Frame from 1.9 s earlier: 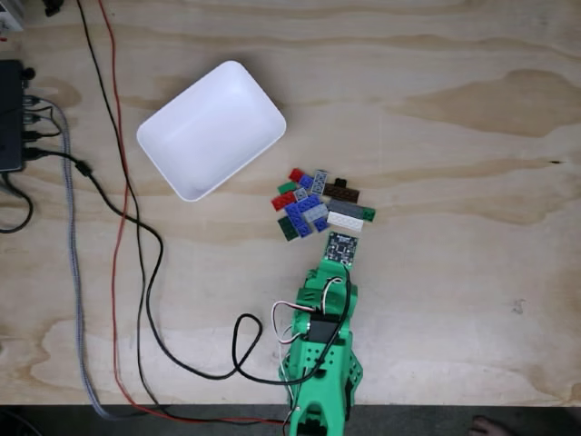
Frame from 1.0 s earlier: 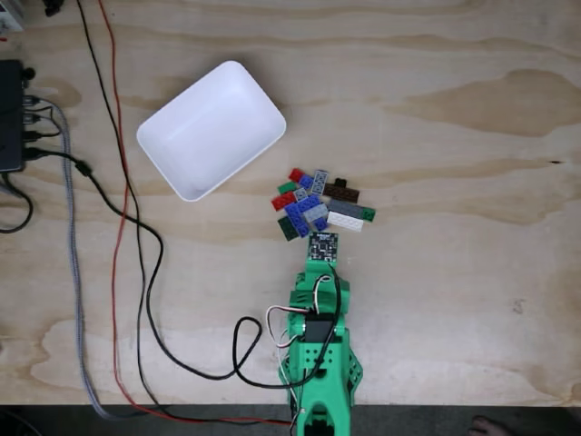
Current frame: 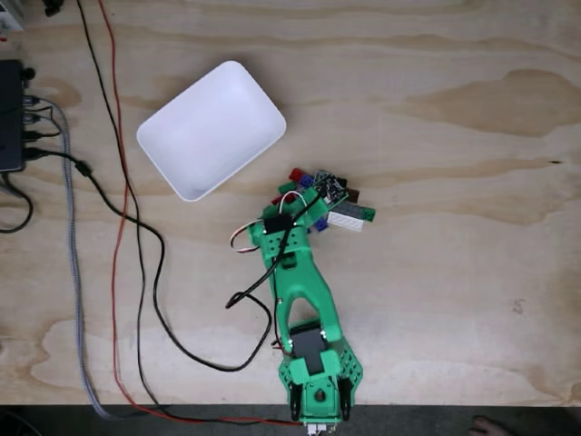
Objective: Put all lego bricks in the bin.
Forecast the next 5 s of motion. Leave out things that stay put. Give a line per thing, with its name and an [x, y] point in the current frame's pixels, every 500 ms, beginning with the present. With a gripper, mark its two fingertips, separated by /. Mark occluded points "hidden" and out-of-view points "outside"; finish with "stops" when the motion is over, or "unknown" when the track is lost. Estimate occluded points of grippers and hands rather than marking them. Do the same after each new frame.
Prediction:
dark green brick: hidden hidden hidden [243, 175] hidden hidden [226, 118] stops
gripper: [289, 233]/[277, 214] [296, 234]/[289, 221] [278, 220]/[270, 209] [251, 180]/[240, 170] [247, 145]/[235, 135] [245, 117]/[215, 97] [289, 220]/[268, 208] [312, 235]/[295, 224] [315, 231]/[307, 226] [293, 214]/[288, 211] [242, 148]/[236, 147]

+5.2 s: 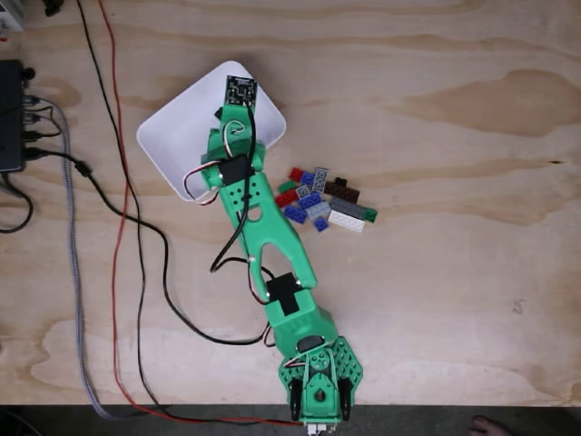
blue rectangular brick: [295, 214] [295, 214] hidden hidden hidden hidden [181, 132] stops
gripper: [237, 138]/[230, 136] [258, 158]/[233, 148] [296, 229]/[276, 219] [308, 220]/[291, 211] [291, 217]/[278, 210] [235, 145]/[219, 141] [247, 147]/[224, 139] [287, 221]/[276, 213] [280, 204]/[271, 195] [298, 198]/[295, 194] [258, 179]/[253, 175]

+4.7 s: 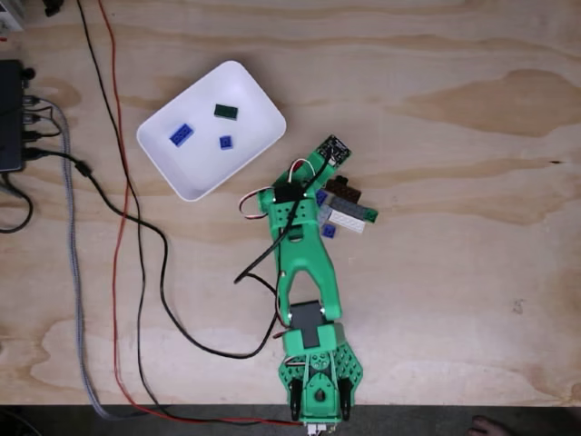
small blue brick: [329, 231] [329, 231] [329, 231] hidden hidden hidden [272, 192] hidden [221, 169] stops
gripper: [297, 200]/[293, 196] [243, 146]/[238, 143] [236, 133]/[213, 121] [315, 253]/[297, 244] [341, 243]/[325, 236] [334, 232]/[323, 228] [320, 220]/[315, 218] [236, 152]/[230, 150] [247, 139]/[213, 123] [330, 231]/[324, 225] [360, 233]/[348, 216]

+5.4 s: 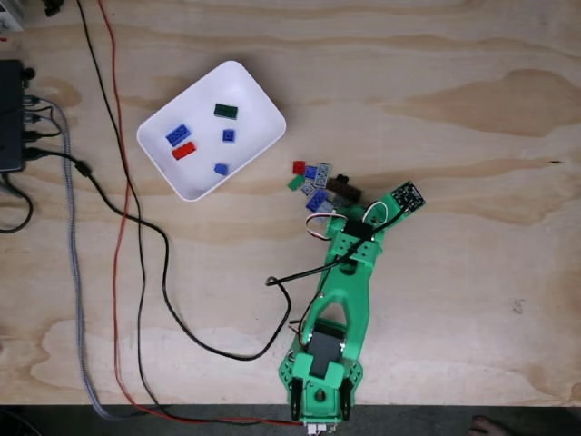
blue rectangular brick: [317, 201] [317, 201] [317, 201] [317, 201] [317, 201] [317, 201] hidden hidden hidden [237, 145] [208, 104]
light gray rectangular brick: [322, 212] [322, 212] [322, 212] [322, 212] [322, 212] [322, 212] hidden hidden hidden [247, 154] [219, 108]
gripper: [361, 234]/[351, 217] [361, 235]/[352, 218] [361, 234]/[358, 229] [271, 187]/[266, 184] [232, 129]/[219, 123] [276, 176]/[258, 163] [319, 239]/[300, 224] [333, 216]/[313, 202] [321, 215]/[309, 207] [243, 139]/[228, 134] [226, 106]/[191, 97]

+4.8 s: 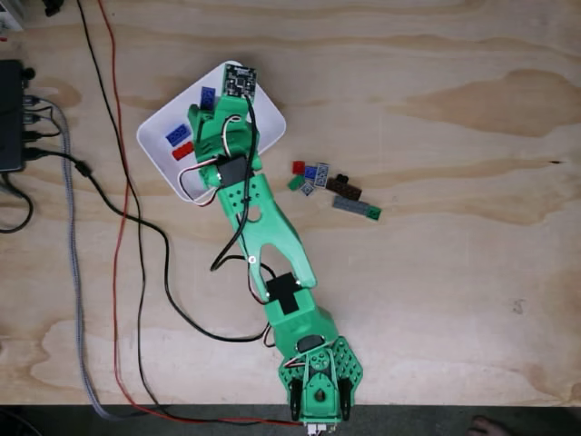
light gray rectangular brick: [219, 108] hidden [234, 125] [234, 125] [234, 125] hidden hidden hidden [225, 117] stops
small gray brick: [308, 189] [308, 189] [308, 189] hidden hidden [221, 117] [227, 122] [236, 130] [245, 138] [249, 141] [249, 141]
green rectangular brick: [296, 183] [296, 183] [296, 183] hidden [334, 228] [359, 253] hidden hidden hidden hidden hidden
gripper: [223, 108]/[200, 102] [258, 121]/[241, 115] [316, 215]/[300, 203] [308, 195]/[292, 184] [318, 191]/[309, 185] [248, 149]/[248, 149] [247, 144]/[232, 134] [346, 251]/[332, 238] [384, 261]/[368, 257] [379, 252]/[375, 251] [395, 267]/[377, 260]

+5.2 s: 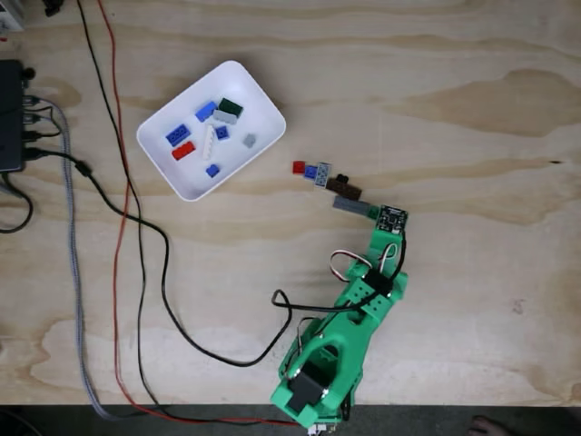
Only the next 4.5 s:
gripper: [388, 271]/[378, 267] [371, 245]/[368, 244] [235, 134]/[231, 133] [218, 109]/[196, 106] [320, 194]/[307, 175] [297, 172]/[291, 154] [307, 170]/[307, 169] [302, 183]/[295, 170] [301, 186]/[291, 178] [308, 175]/[303, 172]

